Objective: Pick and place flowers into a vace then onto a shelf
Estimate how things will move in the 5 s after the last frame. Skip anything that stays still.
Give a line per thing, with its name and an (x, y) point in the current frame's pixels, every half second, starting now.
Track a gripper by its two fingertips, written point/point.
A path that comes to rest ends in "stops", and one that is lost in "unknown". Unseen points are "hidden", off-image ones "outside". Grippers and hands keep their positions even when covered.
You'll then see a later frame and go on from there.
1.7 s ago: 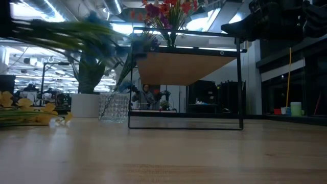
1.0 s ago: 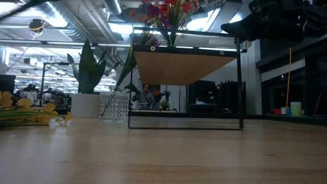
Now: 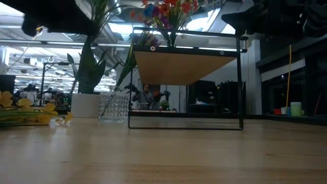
blue flower bunch: (98, 21) (100, 20) (102, 18) (103, 16) (112, 17) (120, 18) (124, 31) (127, 46) (127, 52) (128, 55) (128, 56)
robot's left gripper: (96, 31)/(97, 31) (103, 20)/(103, 20) (95, 18)/(95, 18) (98, 28)/(98, 27) (116, 21)/(116, 21) (120, 27)/(120, 27) (126, 38)/(126, 38) (129, 51)/(129, 50) (130, 62)/(130, 62) (124, 62)/(126, 60) (120, 60)/(124, 58)
robot's right gripper: (219, 16)/(219, 16) (219, 17)/(219, 17) (219, 18)/(219, 19) (219, 18)/(219, 18) (219, 20)/(218, 20) (218, 23)/(218, 24) (218, 24)/(218, 24) (218, 24)/(218, 24) (218, 26)/(218, 26) (218, 30)/(218, 30) (218, 30)/(218, 30)

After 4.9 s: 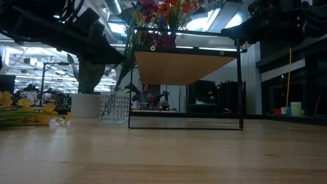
yellow flower bunch: (21, 113) (21, 113) (21, 113) (21, 113) (21, 113) (21, 113) (22, 113) (24, 113) (30, 112) (34, 110) (69, 30)
robot's left gripper: (121, 61)/(125, 59) (114, 53)/(118, 50) (108, 47)/(112, 43) (58, 60)/(63, 57) outside outside outside outside outside outside (16, 35)/(17, 35)
robot's right gripper: (218, 30)/(218, 30) (218, 30)/(218, 30) (218, 30)/(218, 30) (218, 30)/(218, 30) (218, 29)/(218, 29) (218, 26)/(218, 26) stops

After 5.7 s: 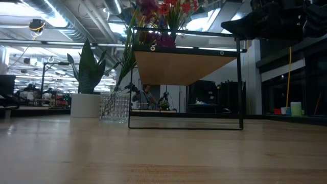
blue flower bunch: (128, 56) (128, 56) (128, 56) (128, 56) (128, 56) (128, 56) (126, 57) (124, 59) (122, 60) stops
yellow flower bunch: hidden hidden (96, 21) (105, 23) (114, 24) (124, 26) (125, 37) (126, 48) (126, 56) (126, 56) (124, 54)
robot's left gripper: outside outside (89, 33)/(89, 33) (111, 21)/(111, 21) (118, 26)/(118, 25) (125, 37)/(125, 37) (128, 48)/(128, 48) (128, 65)/(129, 65) (127, 69)/(127, 69) (126, 66)/(127, 66) (124, 65)/(127, 64)

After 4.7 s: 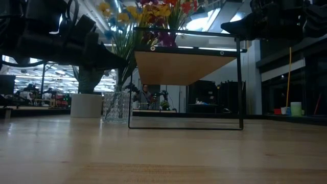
robot's left gripper: (126, 63)/(127, 62) (121, 62)/(124, 61) (113, 60)/(117, 60) (103, 58)/(108, 57) (103, 58)/(104, 56) (100, 64)/(104, 60) (109, 84)/(114, 82) (115, 90)/(119, 89) (119, 89)/(123, 89) (121, 90)/(125, 90) (123, 90)/(125, 90)
robot's right gripper: (218, 25)/(218, 25) (218, 25)/(218, 25) (218, 26)/(218, 26) (218, 26)/(218, 26) (218, 26)/(218, 26) (218, 26)/(218, 26) (218, 26)/(218, 26) (218, 26)/(218, 27) (218, 27)/(218, 27) (214, 32)/(214, 32) (213, 33)/(213, 33)

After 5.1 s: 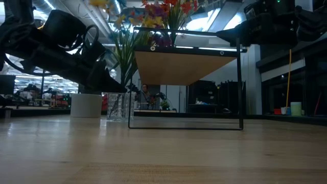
blue flower bunch: (125, 58) (121, 58) (113, 54) (110, 54) (109, 54) (109, 54) (103, 28) (103, 6) (123, 0) (153, 0) (167, 0)
yellow flower bunch: (127, 54) (126, 53) (119, 50) (115, 51) (115, 51) (115, 51) (108, 26) (106, 4) (126, 0) (155, 0) (169, 0)
purple flower bunch: (137, 60) (135, 59) (129, 56) (127, 55) (126, 55) (125, 55) (117, 29) (114, 6) (132, 0) (161, 0) (175, 0)
clear textured glass vase: (121, 106) (119, 106) (109, 106) (106, 106) (106, 106) (105, 105) (102, 79) (105, 44) (125, 21) (153, 25) (166, 36)
robot's left gripper: (123, 91)/(125, 91) (119, 93)/(120, 93) (111, 89)/(112, 88) (110, 86)/(114, 84) (114, 89)/(119, 88) (114, 89)/(116, 89) (110, 67)/(112, 65) (107, 34)/(108, 30) (129, 8)/(130, 2) (159, 10)/(160, 5) (170, 27)/(171, 23)
robot's right gripper: (213, 33)/(213, 33) (213, 33)/(213, 33) (213, 33)/(213, 33) (213, 33)/(213, 33) (213, 33)/(213, 33) (213, 33)/(213, 33) (213, 33)/(213, 33) (214, 35)/(213, 35) (213, 34)/(213, 34) (217, 29)/(216, 29) (225, 26)/(225, 26)

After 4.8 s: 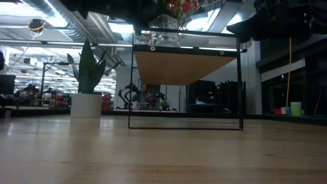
blue flower bunch: (165, 0) (170, 0) (183, 0) (183, 0) (183, 0) (180, 0) stops
yellow flower bunch: (167, 0) (172, 0) (186, 0) stops
purple flower bunch: (172, 0) (178, 0) (192, 0) (193, 0) (192, 0) stops
clear textured glass vase: (165, 32) (168, 41) (182, 41) (183, 38) (184, 33) stops
robot's left gripper: (167, 19)/(168, 14) (171, 30)/(173, 25) (186, 31)/(188, 27) (188, 27)/(190, 23) (188, 27)/(192, 18) (175, 21)/(177, 12) (150, 28)/(149, 25) (115, 46)/(115, 46) (99, 55)/(99, 55) (93, 52)/(93, 52) (92, 50)/(92, 50)
robot's right gripper: (223, 26)/(223, 27) (225, 26)/(225, 26) (225, 26)/(225, 26) (226, 29)/(225, 29) (226, 30)/(225, 30) (226, 30)/(225, 30) (226, 31)/(226, 31) (226, 33)/(226, 33) (226, 34)/(226, 34) (231, 34)/(230, 35) (247, 23)/(247, 23)

